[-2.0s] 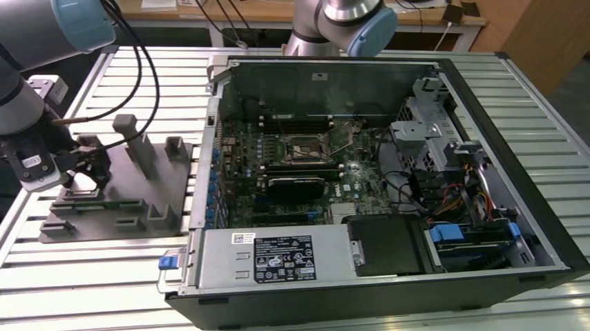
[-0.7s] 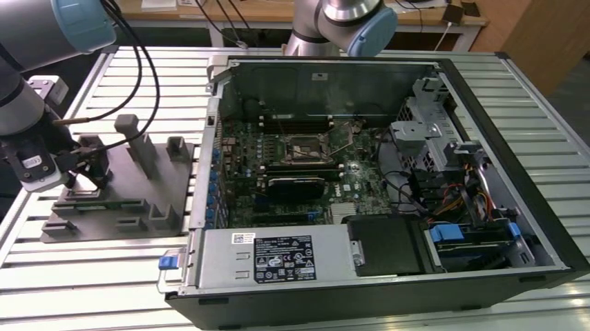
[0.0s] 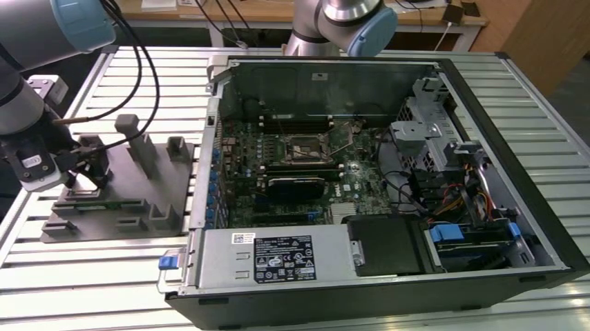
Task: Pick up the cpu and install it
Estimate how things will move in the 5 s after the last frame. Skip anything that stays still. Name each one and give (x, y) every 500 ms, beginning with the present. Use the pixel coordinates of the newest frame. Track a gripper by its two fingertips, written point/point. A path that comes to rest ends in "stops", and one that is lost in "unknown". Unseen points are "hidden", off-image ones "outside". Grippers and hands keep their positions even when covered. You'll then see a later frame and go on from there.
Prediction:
silver square CPU: (84, 184) (83, 182) (79, 177) (76, 173) (72, 167) (68, 161) (63, 155) (59, 149) (54, 142) (49, 135) (43, 126)
gripper: (111, 187)/(87, 187) (110, 185)/(85, 186) (108, 182)/(83, 183) (106, 178)/(80, 179) (102, 173)/(77, 174) (99, 168)/(72, 168) (95, 161)/(68, 162) (92, 155)/(64, 156) (88, 149)/(60, 150) (84, 142)/(55, 143) (79, 134)/(50, 135)

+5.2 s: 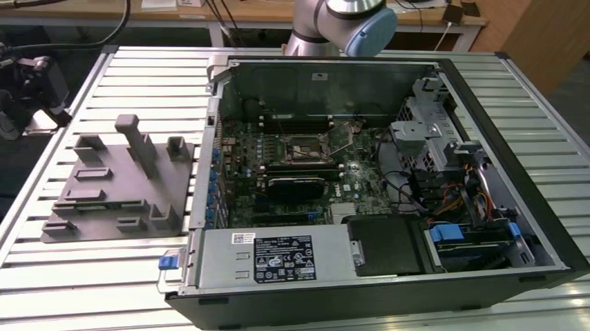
silver square CPU: (41, 122) (36, 115) (33, 109) (31, 105) (45, 105) (57, 104) (69, 104) (71, 101) (79, 99) (90, 98) (101, 98)
gripper: (77, 131)/(48, 132) (73, 123)/(43, 125) (69, 115)/(39, 117) (69, 114)/(38, 116) (80, 114)/(50, 116) (93, 114)/(62, 116) (103, 114)/(72, 115) (104, 111)/(73, 112) (110, 109)/(79, 111) (121, 109)/(90, 111) (131, 109)/(100, 110)

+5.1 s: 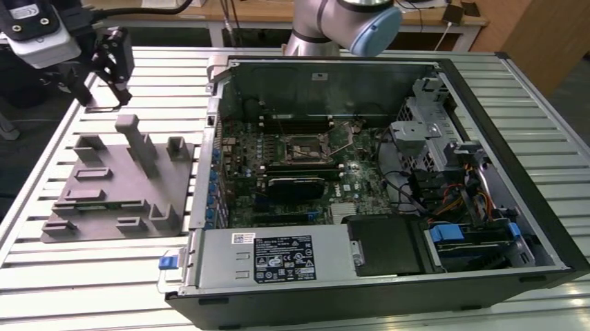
silver square CPU: (103, 98) (116, 98) (129, 98) (142, 98) (156, 98) (169, 97) (183, 97) (196, 97) (209, 97) (222, 97) (240, 97)
gripper: (133, 109)/(102, 110) (144, 109)/(113, 110) (156, 109)/(125, 110) (169, 109)/(138, 110) (181, 109)/(150, 109) (194, 109)/(163, 109) (206, 109)/(175, 109) (219, 108)/(188, 109) (230, 108)/(200, 108) (242, 108)/(212, 108) (254, 108)/(224, 108)

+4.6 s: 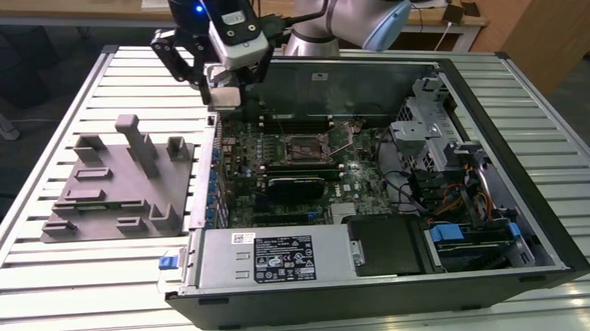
silver square CPU: (225, 97) (243, 97) (260, 98) (270, 101) (278, 105) (283, 109) (288, 114) (292, 117) (296, 120) (300, 122) (304, 124)
gripper: (245, 108)/(214, 108) (256, 108)/(226, 108) (278, 108)/(248, 107) (287, 110)/(257, 109) (294, 114)/(265, 113) (300, 118)/(271, 117) (304, 122)/(275, 121) (305, 125)/(278, 125) (311, 129)/(284, 128) (317, 132)/(290, 131) (321, 134)/(295, 133)

